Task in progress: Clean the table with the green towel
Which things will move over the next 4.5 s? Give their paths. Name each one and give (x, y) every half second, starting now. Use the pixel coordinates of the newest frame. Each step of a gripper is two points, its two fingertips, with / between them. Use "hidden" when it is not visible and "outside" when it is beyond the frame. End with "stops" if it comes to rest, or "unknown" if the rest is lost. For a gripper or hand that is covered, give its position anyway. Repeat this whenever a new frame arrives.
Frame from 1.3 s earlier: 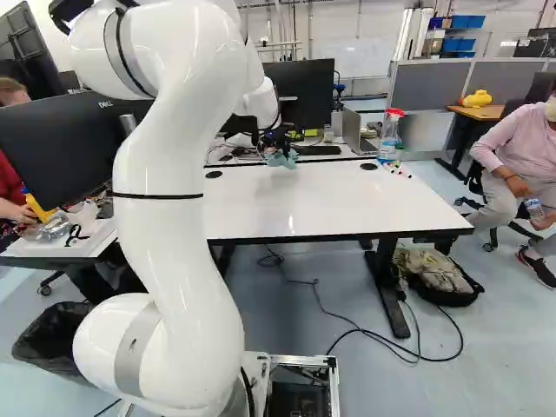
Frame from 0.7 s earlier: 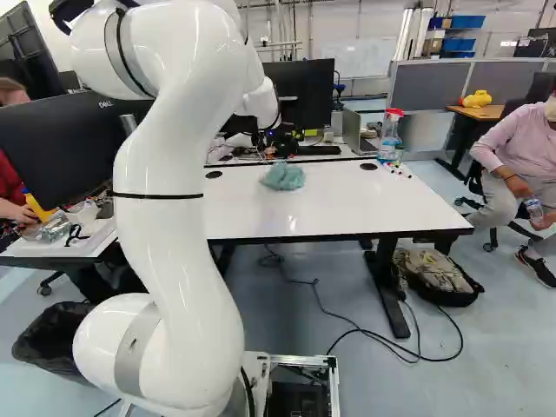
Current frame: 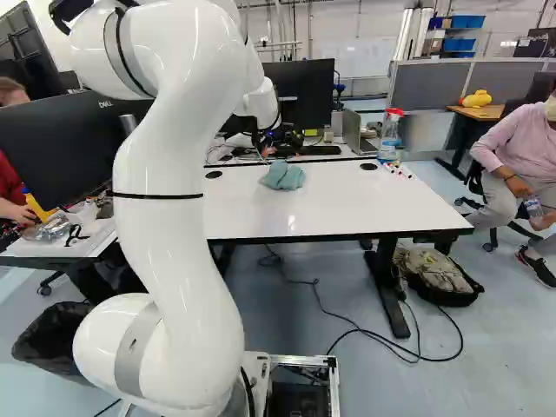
robot's right gripper: (271, 156)/(300, 157) (270, 157)/(299, 157) (267, 159)/(297, 159) (263, 162)/(294, 163) (257, 169)/(289, 169) (250, 179)/(284, 179) (244, 188)/(280, 188) (240, 195)/(277, 196) (238, 199)/(276, 199) (237, 200)/(276, 200)

